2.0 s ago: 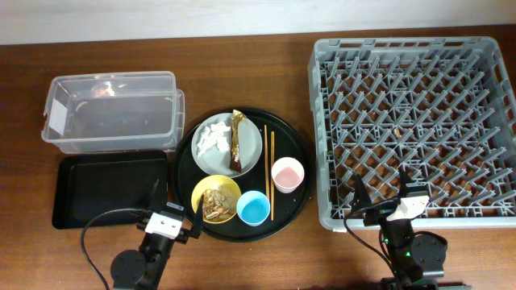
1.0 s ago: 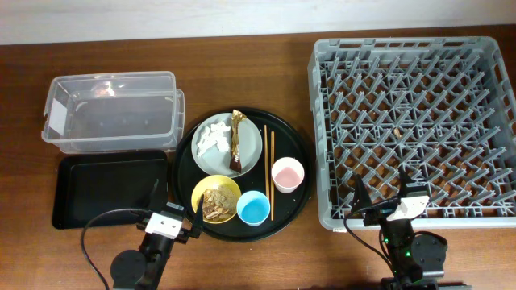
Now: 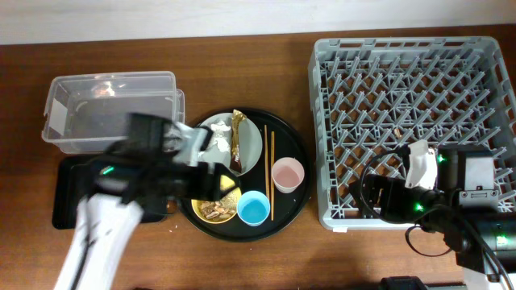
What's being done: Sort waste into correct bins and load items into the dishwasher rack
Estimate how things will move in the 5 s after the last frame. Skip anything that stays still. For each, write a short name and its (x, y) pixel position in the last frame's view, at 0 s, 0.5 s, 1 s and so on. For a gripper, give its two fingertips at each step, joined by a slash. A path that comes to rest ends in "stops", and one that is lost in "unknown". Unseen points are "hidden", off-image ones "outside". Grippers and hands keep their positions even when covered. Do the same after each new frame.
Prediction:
blue cup: (253, 208) (261, 199) (281, 176) (300, 171) (379, 174) (395, 178) (395, 179) hidden hidden (395, 179) (395, 179)
pink cup: (288, 175) (288, 175) hidden hidden (288, 175) (288, 175) (292, 159) (309, 158) (348, 161) (424, 158) (429, 156)
robot's left gripper: (213, 181)/(239, 183) (242, 205)/(242, 205) (270, 162)/(270, 162) (272, 163)/(272, 163) (243, 166)/(261, 170) (241, 174)/(267, 182) (271, 184)/(271, 184) (309, 159)/(309, 159) (310, 158)/(310, 158) (262, 158)/(287, 159) (266, 173)/(297, 180)
robot's right gripper: (351, 188)/(390, 194) (348, 199)/(386, 199) (310, 208)/(317, 176) (289, 192)/(294, 174) (393, 181)/(417, 191) (368, 169)/(404, 184) (364, 205)/(402, 212) (315, 187)/(321, 157) (316, 177)/(319, 160) (433, 166)/(459, 183) (427, 138)/(457, 165)

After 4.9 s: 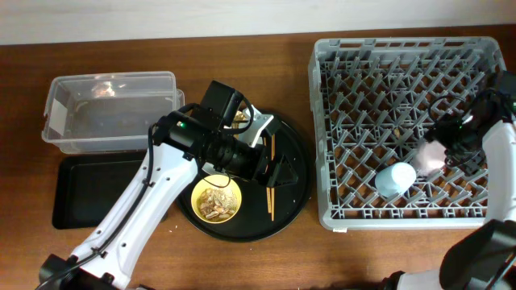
yellow bowl: (216, 199) (216, 199) (210, 206) (179, 198) (140, 181) (138, 176) (147, 176) (174, 183) (198, 199) (228, 213) (228, 213)
food scraps: (216, 204) (216, 204) (211, 210) (179, 202) (137, 191) (134, 196) stops
robot's left gripper: (267, 172)/(298, 179) (209, 188)/(246, 189) (236, 207)/(243, 207) (217, 194)/(217, 194) (150, 168)/(150, 168) (138, 163)/(138, 163) (135, 166)/(135, 166) (173, 171)/(173, 171) (229, 200)/(229, 200) (222, 205)/(263, 214) (201, 142)/(225, 141)
robot's right gripper: (430, 140)/(457, 163) (367, 172)/(404, 174) (359, 197)/(396, 190) stops

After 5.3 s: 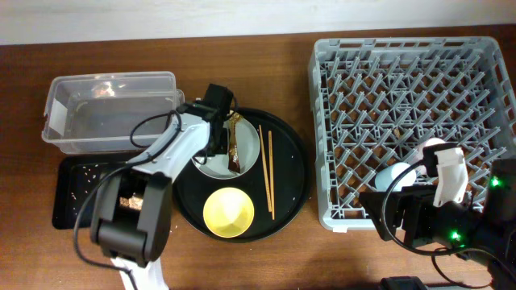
gold-brown wrapper: (234, 142) (199, 134) (164, 126) (129, 118) (127, 119) stops
robot's left gripper: (206, 149)/(206, 149) (144, 121)/(172, 114) (235, 154)/(235, 154) (127, 115)/(150, 100) (149, 152)/(202, 154) (133, 129)/(191, 138) (140, 176)/(189, 189) (136, 182)/(181, 188) stops
robot's right gripper: (361, 196)/(399, 191) (361, 196)/(399, 191) (361, 197)/(400, 191) (361, 197)/(400, 191) (371, 191)/(417, 188) (371, 191)/(417, 188) (372, 191)/(418, 188) (372, 191)/(418, 189) (372, 191)/(419, 188) (353, 183)/(393, 163) (241, 206)/(270, 201)

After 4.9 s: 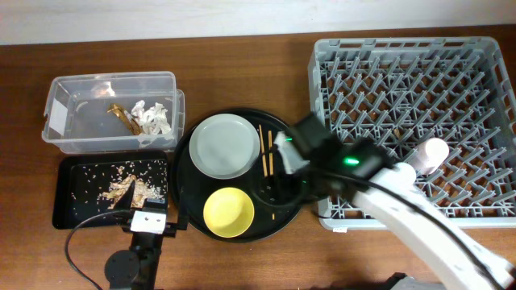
yellow bowl: (228, 213) (255, 195) (403, 89) (401, 100) (375, 115) hidden (370, 118) stops
grey plate: (225, 146) (223, 147) (223, 147) (223, 147) (223, 147) (307, 92) (416, 72) (426, 99) (428, 106) stops
robot's right gripper: (260, 203)/(292, 194) (258, 200)/(258, 200) (441, 105)/(441, 105) (405, 111)/(411, 110) (245, 161)/(265, 160) (276, 148)/(276, 148) (473, 89)/(473, 89) (259, 161)/(276, 153) (254, 174)/(266, 169) (260, 168)/(271, 164) (270, 168)/(276, 165)

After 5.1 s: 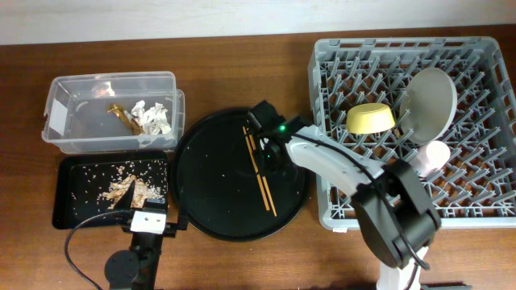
wooden chopstick: (256, 168) (245, 173) (235, 178) (248, 145) (300, 137) (335, 160) stops
wooden chopstick: (263, 174) (293, 166) (323, 158) (335, 155) stops
robot's right gripper: (268, 165)/(274, 163) (270, 176)/(270, 176) (312, 142)/(333, 138) (239, 204)/(241, 203) (321, 138)/(349, 136) (348, 182)/(398, 167) (351, 182)/(393, 175) (345, 179)/(385, 173) stops

